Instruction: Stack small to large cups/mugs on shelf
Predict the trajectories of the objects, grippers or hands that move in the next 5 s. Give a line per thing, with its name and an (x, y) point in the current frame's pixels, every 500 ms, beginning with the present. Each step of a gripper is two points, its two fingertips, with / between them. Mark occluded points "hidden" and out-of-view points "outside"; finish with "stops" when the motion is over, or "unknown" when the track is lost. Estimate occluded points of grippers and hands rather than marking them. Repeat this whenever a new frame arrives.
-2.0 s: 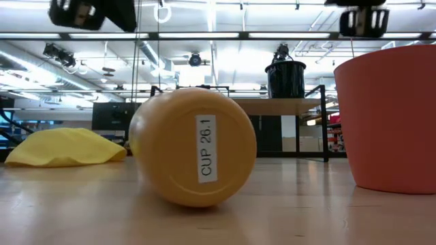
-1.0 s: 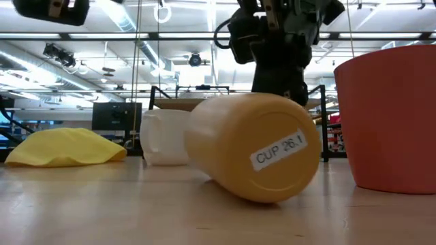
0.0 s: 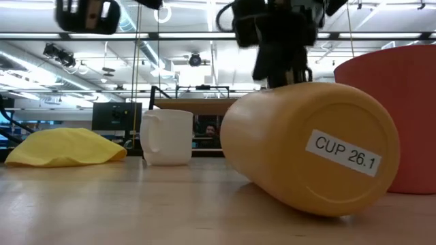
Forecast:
tall orange cup: (305, 147) (331, 148) (337, 148) (338, 148) (338, 148) (338, 148) (338, 148) (335, 148) (332, 148) stops
red cup: (410, 119) (410, 119) (410, 119) (410, 119) (410, 119) (410, 119) (408, 119) (385, 122) (365, 124) (355, 126) (345, 128)
left gripper: (162, 0)/(158, 8) (183, 20)/(179, 27) (185, 23)/(181, 30) (183, 21)/(179, 29) (192, 31)/(188, 39) (193, 30)/(190, 38) (192, 21)/(188, 30) (188, 8)/(184, 17) (191, 10)/(187, 21) (200, 26)/(196, 38) (210, 41)/(206, 54)
right gripper: (254, 78)/(262, 79) (342, 26)/(348, 26) outside outside outside (431, 42)/(435, 48) (416, 60)/(421, 66) (387, 80)/(393, 88) (377, 70)/(383, 78) (381, 43)/(387, 51) (384, 16)/(391, 25)

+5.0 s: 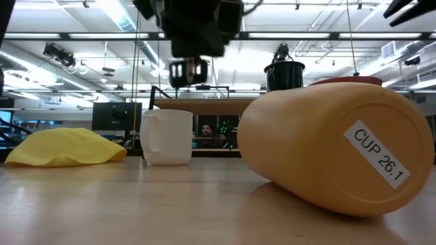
tall orange cup: (330, 148) (338, 148) (356, 148) (375, 148) (347, 147) (307, 147) (271, 147) (258, 147) (256, 147) (265, 147) (274, 147)
left gripper: (210, 41)/(206, 54) (251, 38)/(245, 49) (240, 35)/(234, 47) (201, 35)/(198, 50) (200, 39)/(198, 54) (208, 44)/(206, 57) (211, 46)/(209, 59) (210, 63)/(208, 77) (217, 76)/(215, 90) (214, 74)/(212, 89) (214, 79)/(212, 95)
right gripper: (384, 16)/(391, 25) (410, 3)/(417, 7) outside (416, 85)/(427, 99) (387, 92)/(397, 104) (350, 102)/(359, 111) (320, 109)/(328, 117) (317, 109)/(324, 117) (317, 107)/(327, 116) (319, 103)/(330, 117) (309, 101)/(324, 117)

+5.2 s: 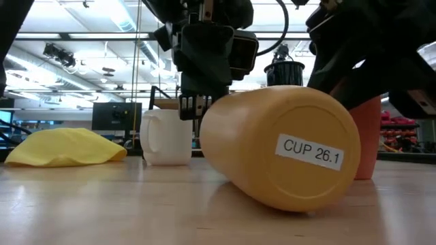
tall orange cup: (277, 147) (278, 146) (280, 146) (281, 146) (283, 146) (285, 146) (288, 146) (295, 144) (305, 140) (317, 140) (325, 136)
left gripper: (215, 83)/(213, 99) (210, 92)/(209, 111) (209, 91)/(208, 110) (208, 89)/(207, 109) (207, 88)/(206, 108) (208, 86)/(207, 104) (209, 87)/(208, 103) (216, 81)/(215, 97) (229, 67)/(226, 84) (245, 60)/(240, 77) (259, 52)/(253, 68)
right gripper: (302, 101)/(318, 116) (292, 99)/(309, 114) (292, 98)/(309, 114) (292, 98)/(309, 114) (292, 98)/(309, 114) (292, 98)/(309, 114) (293, 98)/(309, 114) (294, 98)/(310, 113) (296, 94)/(312, 109) (309, 71)/(320, 80) outside

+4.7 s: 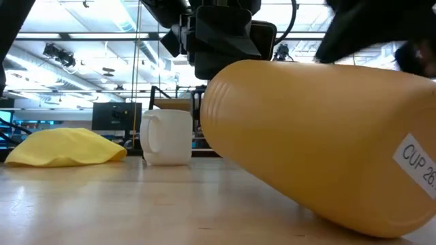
tall orange cup: (323, 140) (326, 133) (291, 117) (252, 106) stops
left gripper: (253, 59)/(247, 75) (263, 48)/(257, 64) (263, 32)/(256, 50) (244, 14)/(238, 34) (218, 0)/(213, 7) (198, 41)/(192, 44) (194, 45)/(190, 48) (206, 55)/(201, 57) (220, 45)/(213, 47) (235, 34)/(225, 37) (232, 43)/(221, 48)
right gripper: (316, 56)/(324, 63) outside outside (332, 102)/(340, 111) (333, 22)/(339, 31) (347, 18)/(356, 33) (355, 27)/(365, 44) (370, 35)/(380, 53) (390, 49)/(401, 64) (410, 62)/(421, 76) (414, 65)/(424, 79)

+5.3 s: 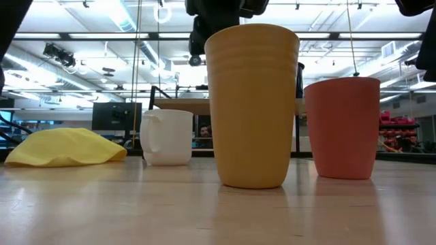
tall orange cup: (252, 106) (250, 106) (249, 106) (249, 106) (248, 103) (243, 87) (234, 63) (213, 30) (209, 50) (203, 57) (195, 62)
left gripper: (230, 49)/(219, 54) (230, 53)/(220, 58) (230, 56)/(221, 61) (230, 59)/(224, 63) (229, 58)/(224, 61) (225, 43)/(221, 47) (218, 16)/(213, 19) (200, 0)/(196, 0) (199, 24)/(195, 26) (192, 36)/(189, 38) (184, 43)/(180, 45)
right gripper: (417, 67)/(426, 80) (417, 67)/(426, 80) (417, 67)/(426, 80) (417, 67)/(426, 80) (417, 67)/(426, 80) (415, 67)/(424, 81) (410, 69)/(419, 82) (411, 67)/(418, 81) (412, 61)/(420, 76) (412, 58)/(421, 73) (412, 56)/(420, 70)

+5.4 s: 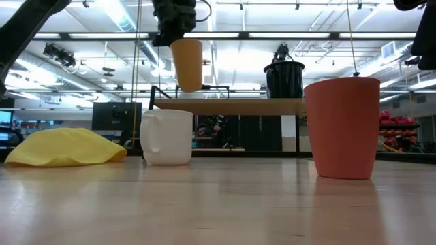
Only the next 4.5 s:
tall orange cup: (188, 65) (188, 67) (189, 68) (189, 69) (187, 73) stops
left gripper: (178, 49)/(174, 50) (178, 50)/(174, 52) (179, 52)/(175, 53) (180, 53)/(176, 54) (179, 57)/(175, 58) (180, 58)/(175, 60) (182, 56)/(174, 57) (183, 54)/(173, 55) (182, 39)/(176, 45) outside
right gripper: (411, 54)/(420, 69) (411, 51)/(416, 67) (411, 49)/(411, 65) (411, 47)/(407, 63) (411, 47)/(407, 63) (411, 47)/(406, 63) (411, 48)/(407, 63) (411, 48)/(407, 63) (419, 30)/(417, 42) (429, 0)/(431, 8)

